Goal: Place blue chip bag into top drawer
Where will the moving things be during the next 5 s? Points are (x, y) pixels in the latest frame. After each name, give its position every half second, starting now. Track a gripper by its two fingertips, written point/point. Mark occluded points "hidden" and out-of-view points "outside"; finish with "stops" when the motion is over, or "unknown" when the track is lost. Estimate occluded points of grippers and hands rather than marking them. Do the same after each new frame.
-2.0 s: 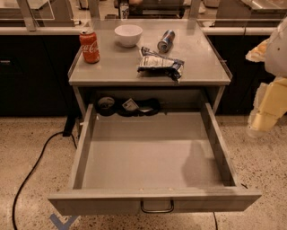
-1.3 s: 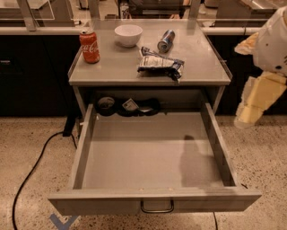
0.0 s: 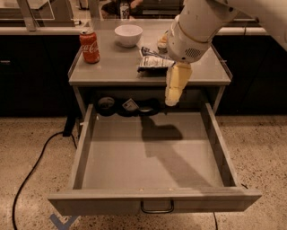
robot gripper with yellow fingers: (170, 103)/(158, 45) (161, 102)/(146, 47) (158, 91)/(147, 44) (163, 77)/(157, 38) (169, 74)/(164, 36) (171, 75)/(168, 37) (173, 79)/(172, 40) (171, 82)/(170, 44) (166, 87)/(163, 49) (166, 82)/(164, 59) (165, 76)/(164, 68)

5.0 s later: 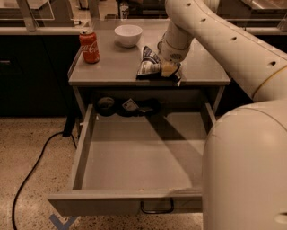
blue chip bag: (160, 67) (160, 75) (158, 86) (159, 90) (162, 101) (171, 125) (177, 141) (174, 141) (168, 141) (163, 144) (158, 147)
robot gripper with yellow fingers: (165, 76)/(164, 68) (165, 81)/(164, 73) (163, 87)/(162, 80) (165, 91)/(164, 83) (168, 102)/(167, 95) (177, 127)/(175, 119) (183, 143)/(181, 136) (180, 143)/(178, 136) (174, 143)/(172, 136) (170, 145)/(168, 138) (166, 148)/(164, 141)

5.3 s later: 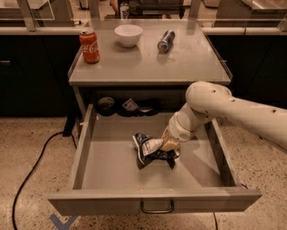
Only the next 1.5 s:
robot gripper with yellow fingers: (164, 149)/(161, 142) (164, 155)/(162, 137) (165, 161)/(162, 131) (165, 165)/(162, 127)

